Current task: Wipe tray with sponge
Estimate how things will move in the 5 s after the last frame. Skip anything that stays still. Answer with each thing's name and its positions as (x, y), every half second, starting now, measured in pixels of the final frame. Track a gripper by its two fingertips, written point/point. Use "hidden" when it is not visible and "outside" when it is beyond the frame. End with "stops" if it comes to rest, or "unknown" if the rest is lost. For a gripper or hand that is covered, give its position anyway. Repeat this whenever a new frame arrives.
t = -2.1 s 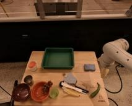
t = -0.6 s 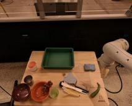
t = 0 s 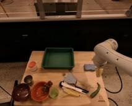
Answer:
robot's right gripper: (98, 76)/(93, 61) (97, 75)/(92, 61) (97, 75)/(91, 61) (96, 74)/(91, 61) (96, 74)/(91, 61) (96, 73)/(91, 60) (96, 73)/(91, 60) (95, 72)/(91, 60) (95, 72)/(91, 61) (94, 73)/(91, 62) (94, 74)/(91, 62)

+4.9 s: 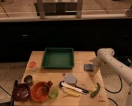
blue-grey sponge: (90, 67) (90, 67) (90, 67) (90, 68) (90, 68) (90, 68) (90, 68) (91, 67) (90, 65) (88, 62) (85, 60)
robot's right gripper: (94, 73)/(90, 62) (94, 74)/(91, 63) (94, 74)/(91, 63) (94, 74)/(91, 63) (94, 73)/(91, 64) (94, 71)/(92, 66) (93, 69)/(93, 68) (94, 67)/(94, 66) (93, 64)/(93, 63) (90, 61)/(90, 60) (87, 59)/(87, 58)

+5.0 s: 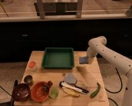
blue-grey sponge: (85, 60) (81, 59) (76, 57) (74, 56) (70, 56) (68, 56) (66, 56) (65, 56) stops
robot's right gripper: (87, 59)/(87, 58) (85, 58)/(84, 57) (79, 55)/(79, 54) (76, 55)/(76, 54) (74, 55)/(73, 54) (71, 54)/(71, 53) (69, 55)/(69, 54) (68, 54)/(68, 54) (68, 55)/(67, 54) stops

